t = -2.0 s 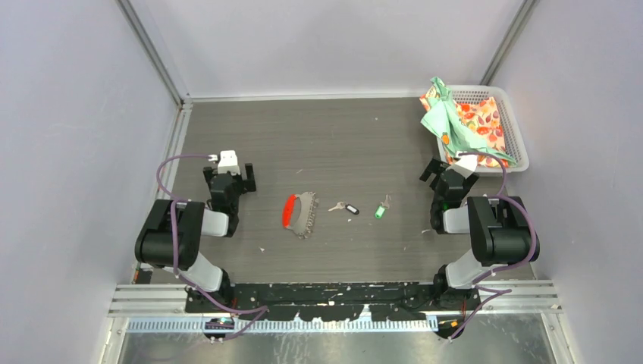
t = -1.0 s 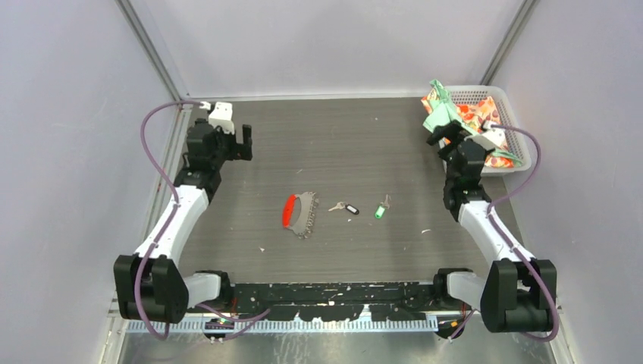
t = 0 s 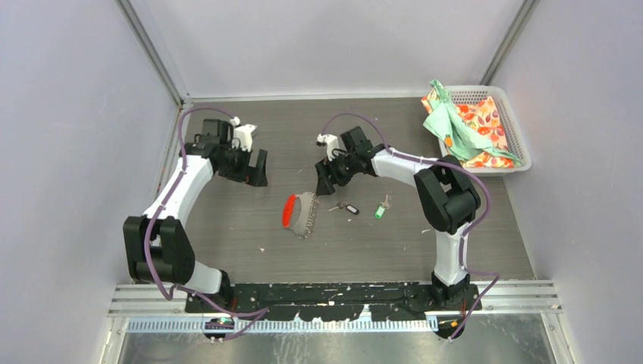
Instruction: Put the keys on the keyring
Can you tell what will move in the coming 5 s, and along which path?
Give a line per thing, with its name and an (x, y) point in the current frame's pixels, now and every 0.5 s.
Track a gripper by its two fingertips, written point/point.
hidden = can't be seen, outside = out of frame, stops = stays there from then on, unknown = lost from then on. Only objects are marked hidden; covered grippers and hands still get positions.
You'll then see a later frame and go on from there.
metal keyring with red handle: (299, 214) (300, 214) (300, 213) (301, 214) (301, 214) (301, 214) (301, 215) (301, 215) (295, 212) (285, 205) (274, 238)
robot's left gripper: (242, 177)/(266, 183) (242, 180)/(265, 186) (239, 180)/(263, 187) (239, 179)/(261, 186) (246, 167)/(265, 183) (251, 172)/(268, 186) (248, 176)/(266, 189) (243, 179)/(263, 192) (245, 183)/(263, 195) (257, 184)/(265, 204) (259, 212)/(261, 225)
robot's right gripper: (318, 193)/(330, 183) (309, 192)/(318, 182) (308, 192)/(312, 187) (314, 192)/(314, 192) (299, 181)/(303, 175) (318, 193)/(325, 180) (310, 195)/(315, 187) (307, 196)/(309, 192) (305, 186)/(305, 186) (279, 189)/(279, 189) (265, 211)/(265, 211)

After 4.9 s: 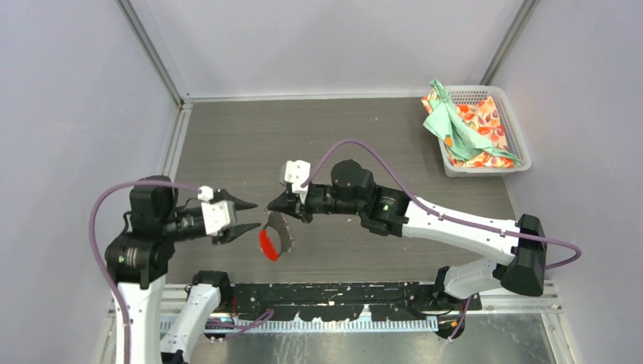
robot's left gripper: (258, 206)/(261, 221) (259, 213)/(261, 224) (260, 219)/(261, 221) (262, 221)/(262, 221) (266, 216)/(266, 216) stops
robot's right gripper: (269, 205)/(269, 205) (261, 214)/(261, 214) (259, 219)/(259, 219) (267, 225)/(269, 203) (284, 222)/(286, 200) (283, 221)/(285, 202) (278, 223)/(279, 207) (353, 171)/(370, 163) (346, 197)/(356, 195) (343, 199)/(351, 198) (339, 204)/(345, 202)

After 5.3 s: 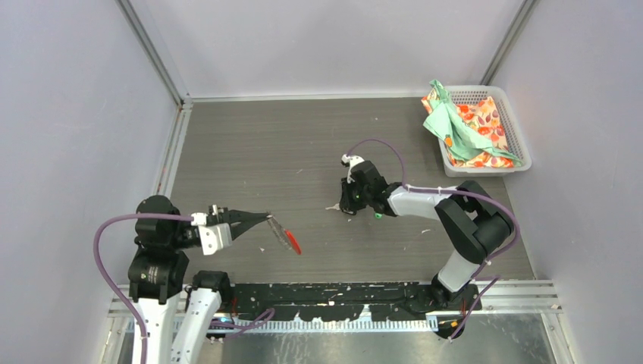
metal keyring with red handle: (284, 235) (283, 235) (284, 235) (283, 243) (279, 250) stops
key with black tag: (342, 209) (338, 195) (327, 203) (307, 220) (293, 236) (289, 240) (284, 238) (279, 236) (276, 235) (272, 233) (269, 225)
robot's left gripper: (269, 214)/(269, 214) (269, 215)/(269, 216) (272, 219)/(272, 219) (272, 230)/(272, 231) stops
robot's right gripper: (342, 204)/(343, 204) (335, 188)/(335, 188) (326, 198)/(326, 198) (300, 217)/(300, 217) (286, 232)/(286, 232) (285, 234)/(285, 234) (278, 232)/(278, 232) (277, 233)/(277, 233) (271, 231)/(271, 231) (267, 231)/(267, 231) (263, 214)/(263, 214)

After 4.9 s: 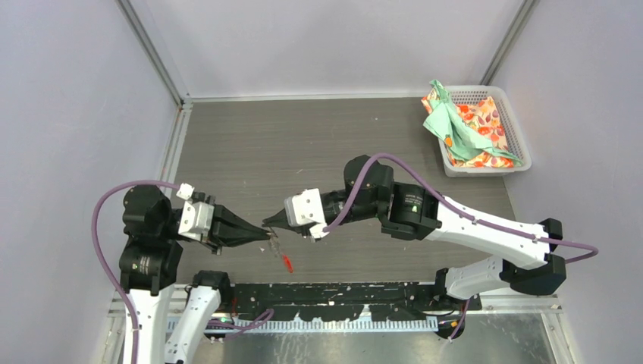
metal keyring with red handle: (280, 250) (278, 255) (283, 259) (285, 268) (287, 260) (287, 257) (288, 260) stops
key with black tag: (266, 226) (279, 218) (288, 231) (291, 238) (294, 244) (294, 245) (291, 246) (291, 247) (291, 247) (293, 243) (294, 241)
robot's right gripper: (263, 221)/(263, 221) (274, 211)/(274, 211) (284, 225)/(284, 225) (287, 235)/(287, 235) (292, 238)/(292, 238) (289, 243)/(289, 243) (288, 243)/(288, 243) (288, 245)/(288, 245) (287, 243)/(287, 243) (288, 238)/(288, 238) (290, 236)/(290, 236)

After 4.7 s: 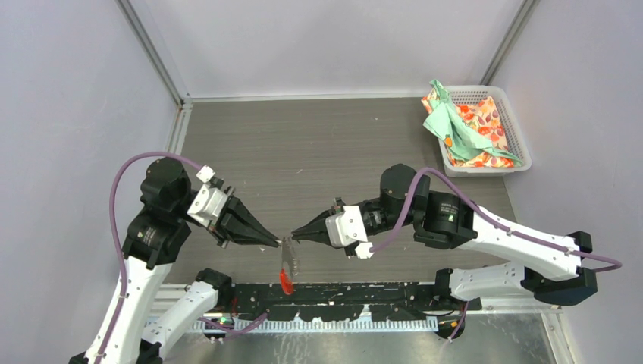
metal keyring with red handle: (288, 264) (288, 262) (289, 260) (290, 259) (289, 257) (289, 260) (288, 262) (287, 262) (287, 260) (288, 255) (290, 245)
key with black tag: (295, 239) (293, 242) (291, 244) (290, 243) (290, 243) (288, 242) (284, 241) (282, 242) (283, 242) (284, 237) (285, 227)
robot's right gripper: (291, 235)/(291, 235) (289, 236)/(289, 236) (288, 239)/(288, 239) (287, 239)/(287, 239) (287, 239)/(287, 239) (283, 237)/(283, 237) (280, 237)/(280, 237) (275, 236)/(275, 236) (275, 232)/(275, 232) (277, 233)/(275, 225) (284, 224)/(282, 203)

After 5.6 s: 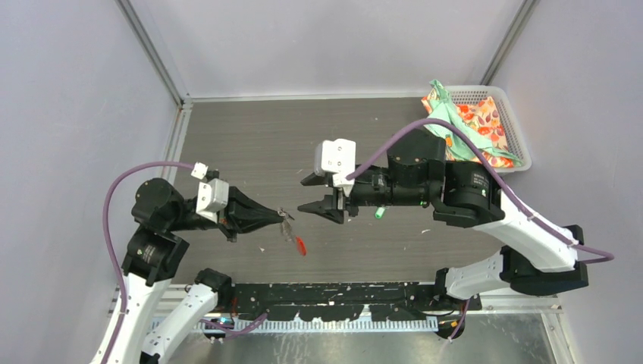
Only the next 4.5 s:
metal keyring with red handle: (292, 232) (292, 232) (291, 231) (291, 234) (291, 234) (291, 233) (292, 233) (294, 234) (316, 255) (331, 256)
key with black tag: (287, 214) (286, 212) (284, 213) (284, 214) (283, 214) (283, 214) (284, 213) (286, 212) (312, 232) (327, 230)
robot's left gripper: (284, 215)/(284, 215) (283, 212)/(283, 212) (283, 213)/(283, 213) (283, 215)/(283, 215) (283, 215)/(283, 216) (283, 215)/(283, 215) (283, 213)/(283, 213) (283, 210)/(283, 211) (277, 211)/(278, 229) (285, 218)/(285, 230)
robot's right gripper: (298, 207)/(300, 184) (288, 221)/(288, 208) (284, 218)/(284, 212) (282, 218)/(282, 214) (281, 219)/(281, 214) (281, 219)/(281, 212) (281, 214)/(282, 210) (284, 208)/(284, 208) (291, 212)/(291, 212) (327, 207)/(332, 198)

